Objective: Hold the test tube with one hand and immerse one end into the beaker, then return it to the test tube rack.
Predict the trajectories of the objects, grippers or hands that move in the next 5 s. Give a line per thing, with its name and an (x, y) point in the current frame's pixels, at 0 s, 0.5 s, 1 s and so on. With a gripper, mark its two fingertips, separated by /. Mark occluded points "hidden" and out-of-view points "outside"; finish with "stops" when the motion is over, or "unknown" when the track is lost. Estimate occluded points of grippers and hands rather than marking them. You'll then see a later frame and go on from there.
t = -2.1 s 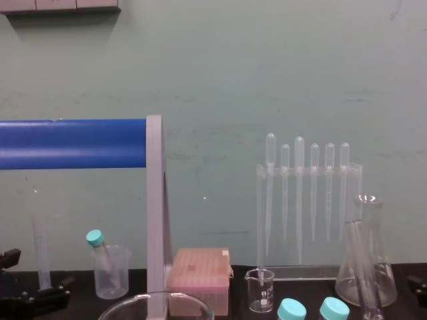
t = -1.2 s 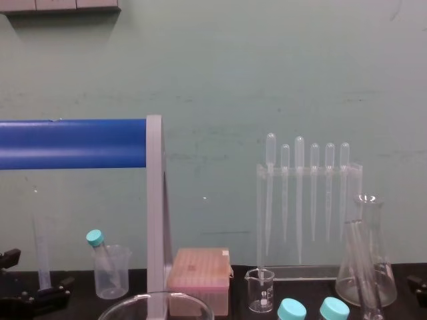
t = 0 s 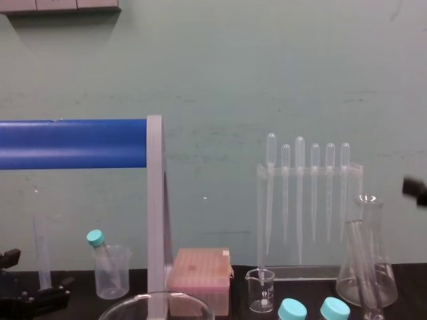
glass test tube with clear liquid: (370, 307) (370, 307) (370, 307) (370, 307) (370, 307) (370, 307) (371, 307) (371, 281) (370, 255) (356, 187) (325, 183)
right black gripper: (406, 186)/(426, 173) (360, 168)/(388, 154) (330, 229)/(362, 211) (327, 249)/(359, 229) (329, 254)/(362, 234) (330, 253)/(362, 235) (336, 247)/(354, 237) (340, 216)/(355, 208) (343, 185)/(356, 180) (340, 115)/(352, 113) (310, 113)/(323, 110)

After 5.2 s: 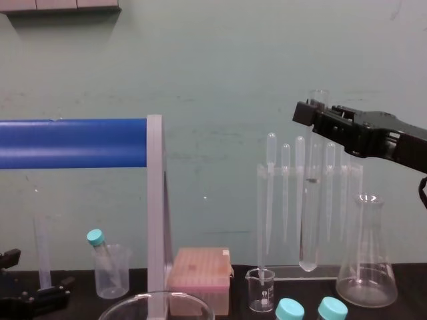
glass test tube with clear liquid: (312, 181) (314, 178) (315, 177) (315, 177) (313, 174) (267, 134) (206, 168) (162, 212) (145, 253) (145, 281) (146, 285)
right black gripper: (298, 113)/(312, 109) (300, 109)/(314, 106) (300, 108)/(314, 105) (300, 108)/(314, 105) (299, 105)/(313, 102) (259, 53)/(274, 55) (187, 80)/(202, 80) (135, 132)/(149, 128) (112, 183)/(124, 174) (108, 216)/(120, 205) (109, 221)/(121, 209)

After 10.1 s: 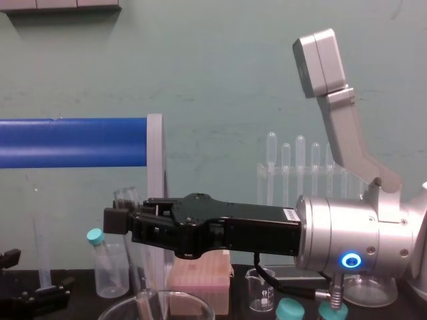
glass test tube with clear liquid: (146, 285) (146, 285) (146, 285) (146, 285) (152, 231) (205, 120) (322, 133) (358, 187) (379, 232) (376, 248) (374, 267)
right black gripper: (109, 221)/(121, 209) (109, 221)/(121, 209) (109, 221)/(121, 209) (109, 221)/(121, 209) (120, 159)/(133, 151) (185, 37)/(199, 37) (303, 52)/(316, 53) (334, 111)/(349, 108) (350, 160)/(365, 154) (348, 178)/(362, 173) (346, 198)/(359, 193)

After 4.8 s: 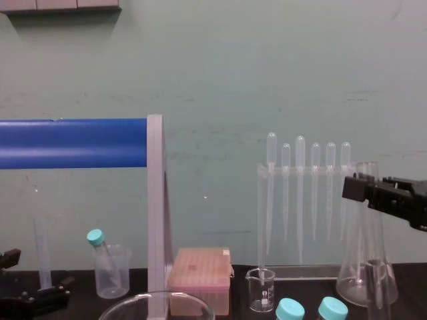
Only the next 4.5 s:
glass test tube with clear liquid: (375, 257) (372, 281) (366, 299) (365, 304) (365, 306) stops
right black gripper: (347, 187)/(360, 182) (343, 214)/(355, 208) (335, 234)/(348, 227) (333, 242)/(347, 233) (330, 244)/(349, 231) (326, 246)/(351, 229) (345, 247)/(371, 228) (379, 247)/(402, 228) (407, 250)/(426, 232) (407, 270)/(426, 248)

